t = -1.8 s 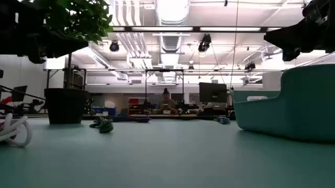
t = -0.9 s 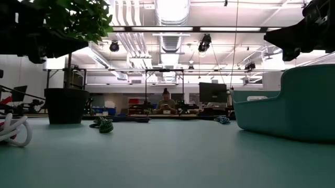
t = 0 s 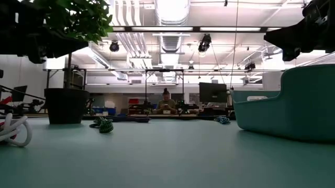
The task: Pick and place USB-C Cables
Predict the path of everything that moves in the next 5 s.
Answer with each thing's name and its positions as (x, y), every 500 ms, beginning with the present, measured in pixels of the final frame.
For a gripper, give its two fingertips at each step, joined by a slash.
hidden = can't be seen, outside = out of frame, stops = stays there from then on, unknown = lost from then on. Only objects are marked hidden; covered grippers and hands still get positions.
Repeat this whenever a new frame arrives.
robot's left gripper: (96, 53)/(96, 53) (96, 53)/(96, 53) (91, 31)/(91, 31) (88, 28)/(88, 28) (87, 2)/(87, 2) outside outside outside (101, 88)/(101, 88) (96, 110)/(96, 110) (102, 111)/(107, 108)
robot's right gripper: (267, 40)/(265, 41) (267, 39)/(266, 41) (267, 36)/(265, 38) (269, 24)/(267, 26) (269, 24)/(267, 26) (269, 24)/(267, 27) (269, 24)/(267, 27) (269, 24)/(267, 27) (268, 24)/(267, 27) (265, 28)/(264, 30) (266, 26)/(265, 28)

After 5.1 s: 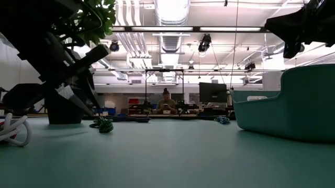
green braided cable bundle: (104, 125) (104, 125) (98, 125) (77, 125) (61, 124) (92, 78) (125, 41) (151, 21) (163, 15) (161, 9) (160, 9)
robot's left gripper: (101, 113)/(109, 108) (98, 126)/(116, 117) (82, 130)/(101, 126) (73, 131)/(86, 130) (79, 129)/(80, 129) (109, 88)/(110, 87) (152, 23)/(152, 22) (175, 15)/(175, 14) (180, 10)/(181, 9) outside outside
robot's right gripper: (266, 26)/(265, 28) (266, 26)/(265, 28) (266, 26)/(265, 28) (266, 26)/(265, 28) (266, 26)/(265, 28) (266, 26)/(265, 28) (266, 25)/(265, 27) (266, 24)/(265, 26) (266, 24)/(265, 26) (266, 23)/(265, 26) (260, 8)/(258, 11)

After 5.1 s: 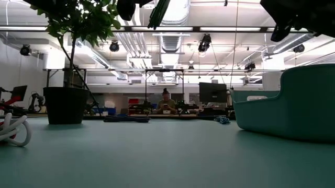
green braided cable bundle: (161, 9) (159, 9) (159, 9) (161, 10) (162, 10) (164, 9) (195, 11) (239, 11) (285, 11) (296, 27) (297, 42)
robot's right gripper: (256, 5)/(255, 8) outside outside outside outside outside outside (215, 4)/(215, 5) (258, 34)/(260, 35) (263, 55)/(265, 55) (258, 71)/(260, 71)

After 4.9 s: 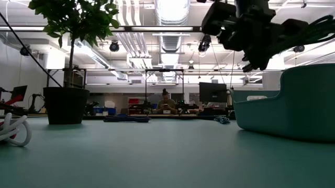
green braided cable bundle: (297, 40) (294, 50) (295, 60) (296, 75) hidden hidden hidden hidden hidden hidden hidden
robot's right gripper: (257, 68)/(259, 68) (261, 75)/(263, 75) (260, 79)/(262, 79) (261, 91)/(263, 91) (265, 113)/(266, 113) (264, 120)/(268, 119) (256, 109)/(270, 109) (243, 66)/(256, 70) (219, 59)/(228, 62) (215, 88)/(223, 89) (216, 104)/(225, 103)

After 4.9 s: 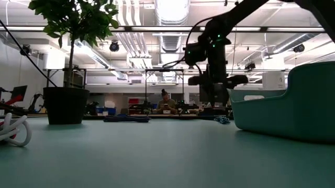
blue braided cable bundle: (222, 120) (222, 120) (222, 119) (219, 116) (217, 113) (215, 89) (222, 54) (241, 29) (267, 17) (282, 32) (288, 61)
robot's right gripper: (215, 102)/(224, 102) (220, 113)/(228, 112) (221, 119)/(229, 117) (222, 119)/(223, 119) (218, 114)/(219, 114) (216, 87)/(216, 87) (214, 51)/(215, 51) (250, 25)/(249, 26) (258, 20)/(259, 21) (277, 39)/(278, 39) (284, 66)/(285, 67)

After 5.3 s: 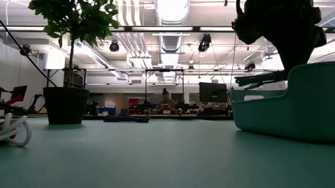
blue braided cable bundle: (293, 75) (293, 92) hidden hidden hidden hidden hidden hidden hidden hidden hidden
robot's left gripper: outside outside outside outside outside outside outside outside outside outside (129, 20)/(129, 17)
robot's right gripper: (292, 77)/(293, 78) (290, 97)/(291, 97) (293, 105)/(293, 105) (290, 105)/(294, 105) (257, 71)/(260, 75) (236, 52)/(236, 54) (236, 39)/(235, 41) stops

